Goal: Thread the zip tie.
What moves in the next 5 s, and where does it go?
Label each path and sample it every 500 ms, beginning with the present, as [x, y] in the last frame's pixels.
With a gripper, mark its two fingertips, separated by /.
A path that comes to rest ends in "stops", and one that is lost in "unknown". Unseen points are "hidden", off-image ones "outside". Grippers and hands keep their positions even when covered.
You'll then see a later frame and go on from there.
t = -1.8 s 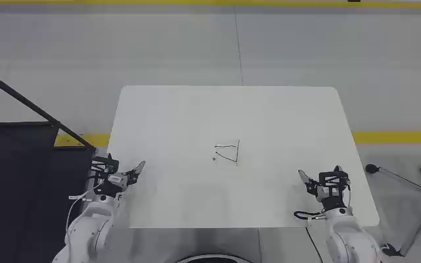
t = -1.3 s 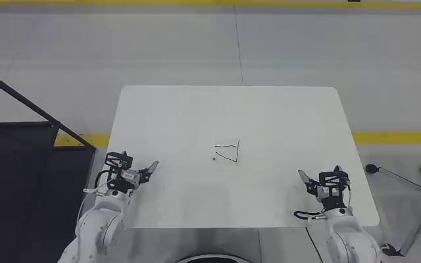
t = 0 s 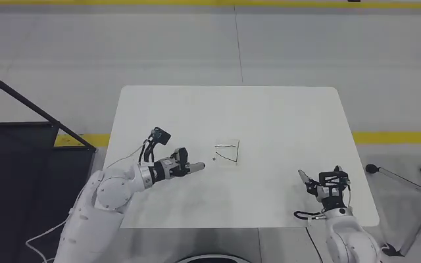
robot's left gripper: [185, 152]/[205, 166] [191, 152]/[210, 157] [195, 150]/[214, 147] [201, 148]/[216, 140] [208, 147]/[219, 142] [211, 146]/[219, 143] [213, 146]/[220, 142] [215, 145]/[219, 143] [217, 143]/[217, 143] [213, 140]/[213, 140] [208, 147]/[208, 147]
robot's right gripper: [297, 171]/[339, 168] [297, 171]/[339, 168] [297, 171]/[339, 168] [297, 171]/[339, 168] [297, 171]/[339, 168] [297, 171]/[339, 168] [297, 171]/[339, 168] [297, 171]/[339, 168] [297, 171]/[339, 168] [297, 171]/[339, 168] [293, 174]/[330, 167]

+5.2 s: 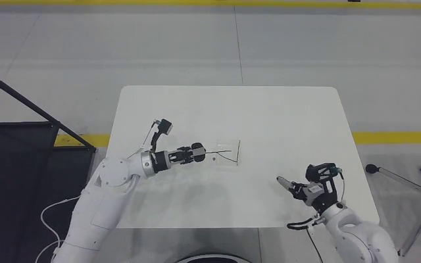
black zip tie: [218, 152] [214, 153] [222, 158] [228, 164] [231, 169] [233, 172] [234, 174] [234, 173] [240, 164] [243, 159] [242, 153]
robot's left gripper: [206, 149]/[206, 149] [203, 150]/[203, 150] [212, 157]/[212, 157] [213, 157]/[213, 157] [220, 166]/[220, 166] [222, 169]/[222, 169] [223, 169]/[223, 169] [223, 169]/[224, 169] [220, 159]/[217, 159] [218, 158]/[211, 157] [229, 153]/[227, 161]
robot's right gripper: [277, 179]/[310, 168] [272, 182]/[304, 169] [254, 188]/[258, 175] [260, 181]/[256, 172] [254, 175]/[246, 173] [243, 173]/[240, 172] [241, 173]/[239, 172] [240, 173]/[240, 173] [249, 162]/[249, 162] [251, 161]/[251, 161] [250, 156]/[250, 156]

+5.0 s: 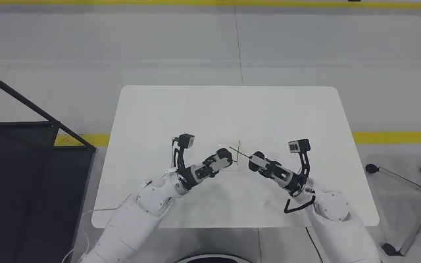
black zip tie: [242, 153] [242, 153] [243, 151] [242, 151] [242, 152] [241, 152] [241, 153] [233, 150] [212, 142] [199, 150] [179, 144]
robot's left gripper: [229, 153]/[227, 161] [238, 147]/[242, 155] [240, 148]/[242, 153] [240, 148]/[241, 152] [241, 148]/[242, 151] [240, 148]/[241, 151] [241, 149]/[241, 149] [241, 149]/[241, 149] [210, 138]/[210, 138] [194, 147]/[194, 147] [176, 137]/[176, 137]
robot's right gripper: [250, 156]/[250, 156] [250, 155]/[250, 155] [250, 153]/[250, 153] [250, 153]/[250, 153] [249, 154]/[249, 154] [249, 154]/[248, 154] [248, 155]/[248, 155] [248, 154]/[247, 155] [249, 157]/[249, 153] [241, 161]/[249, 153] [213, 176]/[241, 155]

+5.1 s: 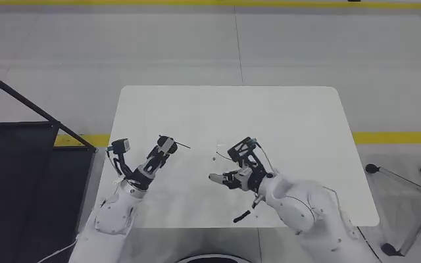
black zip tie: [175, 142] [173, 141] [170, 141] [164, 137] [157, 133] [155, 131] [155, 131] [162, 131] [190, 143] [202, 157] [211, 173]
black zip tie: [226, 158] [226, 158] [226, 158] hidden hidden hidden hidden hidden [222, 161] [225, 179] [222, 179]
robot's left gripper: [172, 138]/[172, 138] [167, 138]/[167, 138] [168, 137]/[167, 137] [165, 136]/[165, 136] [150, 128]/[150, 128] [150, 128]/[150, 128] [150, 128]/[150, 128] [159, 127]/[159, 127] [193, 140]/[193, 140] [199, 148]/[199, 148] [217, 170]/[217, 170]
robot's right gripper: [209, 178]/[239, 155] [201, 173]/[235, 148] [200, 172]/[230, 144] [207, 155]/[225, 141] [210, 154]/[224, 144] [212, 152]/[219, 147] [215, 148]/[216, 147] [217, 139]/[218, 139] [215, 158]/[215, 158] [217, 177]/[218, 176] [216, 180]/[216, 180]

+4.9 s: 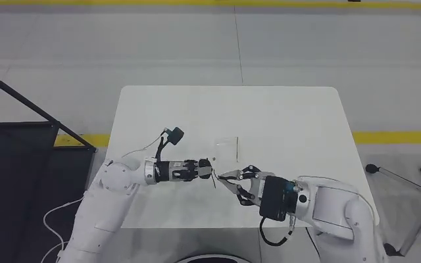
black zip tie: [222, 179] [223, 178] [223, 177] [224, 176] [223, 176] [222, 176] [221, 176] [222, 177] [221, 176] [222, 173] [224, 170]
robot's left gripper: [213, 168]/[213, 168] [222, 175]/[222, 175] [220, 169]/[220, 170] [217, 173]/[217, 173] stops
robot's right gripper: [217, 178]/[217, 178] [212, 184]/[212, 183] [216, 178]/[216, 177] [216, 175]/[217, 174] [215, 171]/[215, 171] [213, 174]/[213, 174] [212, 175]/[213, 175] [213, 176]/[213, 175] [213, 176]/[213, 175] [215, 172]/[215, 171] [215, 167]/[215, 167]

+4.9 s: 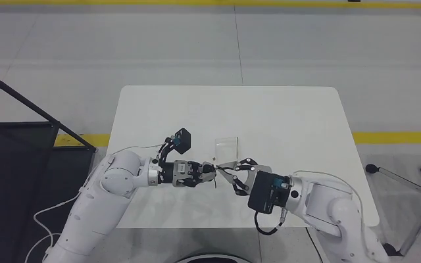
black zip tie: [224, 170] [224, 167] [226, 162] [223, 177] [221, 183] [222, 184] [221, 184] [220, 186] [221, 186] [222, 184] [222, 182]
robot's right gripper: [215, 168]/[215, 167] [216, 164]/[216, 163] [219, 158]/[220, 158] [214, 174]/[214, 174] [213, 181]/[213, 181] stops

